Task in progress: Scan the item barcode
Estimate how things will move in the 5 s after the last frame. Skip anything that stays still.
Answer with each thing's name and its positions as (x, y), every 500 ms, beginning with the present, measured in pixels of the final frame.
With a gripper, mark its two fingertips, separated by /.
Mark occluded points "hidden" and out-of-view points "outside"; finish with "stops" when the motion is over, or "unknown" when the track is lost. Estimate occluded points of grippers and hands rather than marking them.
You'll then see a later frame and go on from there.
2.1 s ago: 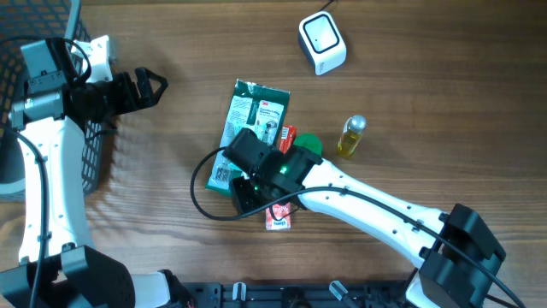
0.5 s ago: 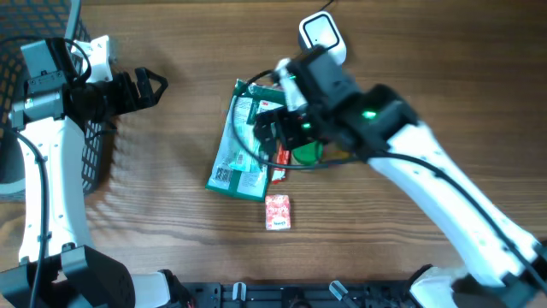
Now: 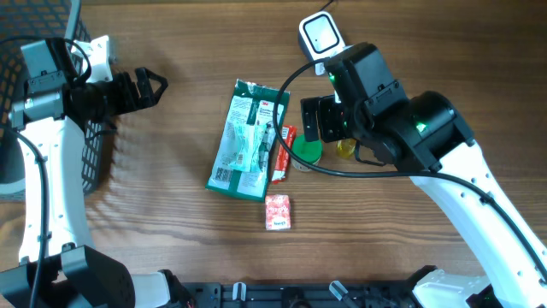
robot's right gripper: (307, 113)/(358, 102) (318, 119)/(318, 119) (310, 144)/(310, 144) (303, 150)/(303, 150) (281, 154)/(321, 145) (280, 153)/(321, 143) (283, 117)/(330, 106) (346, 110)/(394, 115) (339, 115)/(386, 120) stops

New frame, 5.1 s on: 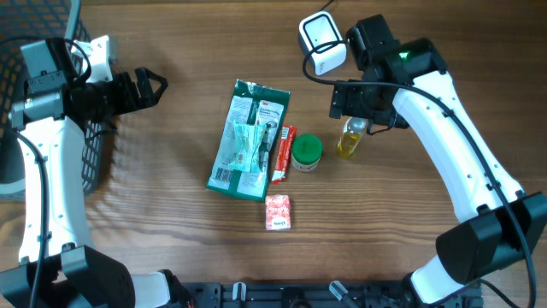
robot's right gripper: (340, 111)/(386, 118) (339, 112)/(384, 119) (337, 116)/(382, 123) (337, 115)/(381, 122) (337, 115)/(381, 123) (335, 124)/(376, 133) (339, 127)/(365, 135) (340, 126)/(363, 133) (335, 124)/(368, 135) stops

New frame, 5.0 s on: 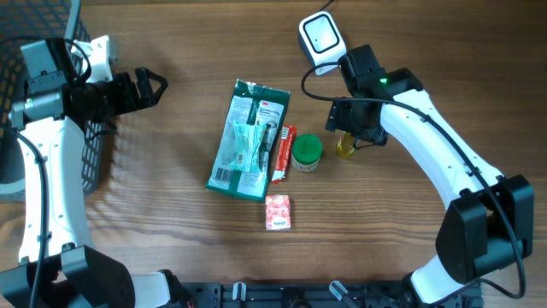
robot's right gripper: (336, 125)/(367, 134) (341, 126)/(362, 133) (347, 121)/(374, 133) (348, 121)/(371, 132) (348, 120)/(373, 133) (349, 121)/(372, 131) (351, 121)/(373, 131) (350, 119)/(373, 129) (347, 120)/(368, 130) (361, 123)/(377, 128) (369, 109)/(375, 112)

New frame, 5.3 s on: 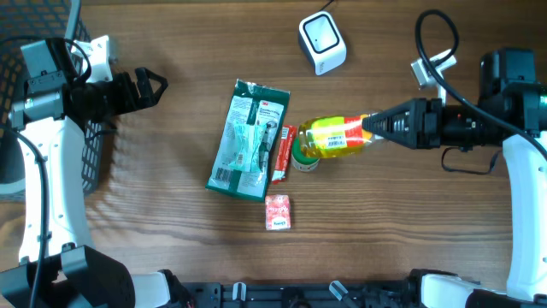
yellow liquid bottle with silver cap: (344, 135) (325, 160) hidden hidden hidden (332, 21) (325, 22) (337, 16) (408, 67) (479, 117) (471, 116)
robot's right gripper: (366, 124)/(368, 125) (336, 156)/(338, 153) (338, 157)/(343, 154) (361, 82)/(377, 80) (327, 41)/(343, 36) (310, 27)/(321, 20) (302, 30)/(312, 22) (317, 18)/(330, 9) (440, 52)/(459, 57) (476, 100)/(491, 109) (462, 94)/(482, 106)

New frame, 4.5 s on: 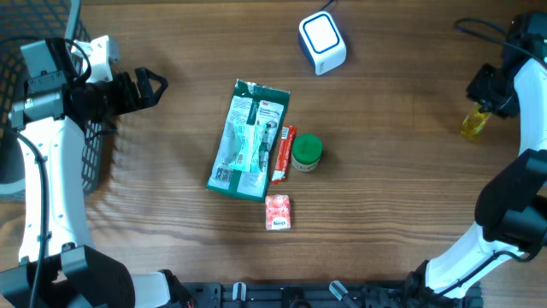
yellow liquid bottle with silver cap: (479, 117) (471, 116) (463, 115) hidden hidden (463, 115) stops
small jar with green lid: (306, 152) (306, 152) (306, 152) (306, 152) (306, 152) (306, 152) (306, 152) (307, 154) (312, 157) (315, 157) (321, 156)
robot's right gripper: (476, 100)/(491, 109) (462, 94)/(482, 106) (466, 92)/(486, 104) (351, 88)/(394, 91) (292, 142)/(335, 144) (291, 133)/(331, 145) (289, 142)/(327, 155) (294, 147)/(320, 155) (296, 163)/(327, 152) (300, 161)/(329, 160) (314, 158)/(348, 152)

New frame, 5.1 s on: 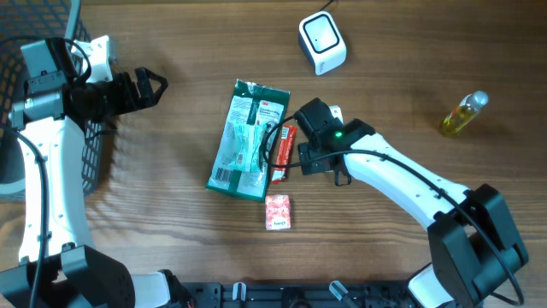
robot's right gripper: (312, 158)/(351, 151) (317, 152)/(355, 148) (315, 156)/(352, 152) (315, 156)/(350, 151) (317, 159)/(351, 154) (313, 158)/(352, 155) (316, 160)/(349, 163) (317, 158)/(342, 163) (317, 166)/(345, 160) (312, 161)/(348, 160) (313, 152)/(350, 151)

